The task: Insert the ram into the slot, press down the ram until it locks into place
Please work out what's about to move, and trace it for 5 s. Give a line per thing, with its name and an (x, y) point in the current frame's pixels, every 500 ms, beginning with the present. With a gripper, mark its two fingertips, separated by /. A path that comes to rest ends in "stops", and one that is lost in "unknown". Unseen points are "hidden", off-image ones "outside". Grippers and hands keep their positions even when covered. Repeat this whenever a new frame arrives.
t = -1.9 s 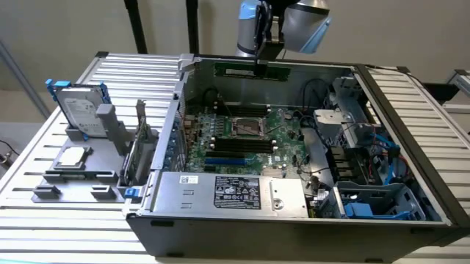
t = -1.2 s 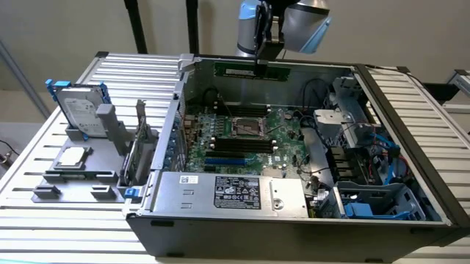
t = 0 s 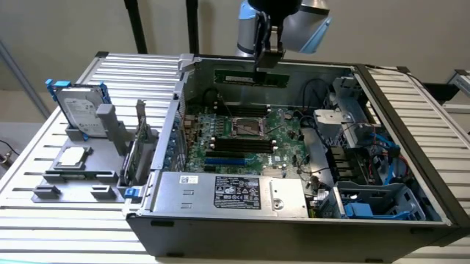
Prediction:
green RAM stick: (251, 78) (251, 83) (249, 87) (247, 91) (245, 95) (244, 98) (244, 101) (244, 103) (243, 106) (246, 109) (246, 115)
gripper: (261, 72)/(261, 73) (260, 77)/(260, 78) (259, 81)/(260, 82) (258, 85)/(258, 86) (254, 89)/(254, 90) (249, 92)/(249, 93) (248, 94)/(248, 95) (247, 95)/(247, 95) (249, 98)/(250, 99) (253, 102)/(253, 103) (253, 107)/(254, 108)

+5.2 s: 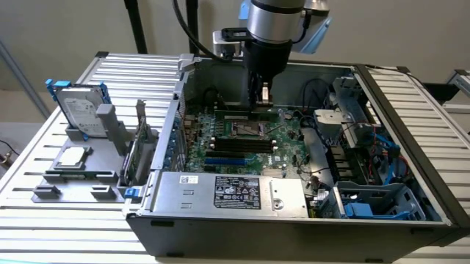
green RAM stick: (246, 117) (246, 121) (246, 125) (245, 128) (245, 131) (245, 134) (245, 136) (245, 138) stops
gripper: (253, 110)/(253, 111) (253, 114)/(253, 115) (252, 117)/(252, 118) (252, 120)/(252, 121) (251, 124)/(251, 125) (250, 127)/(251, 128) (250, 129)/(250, 130) stops

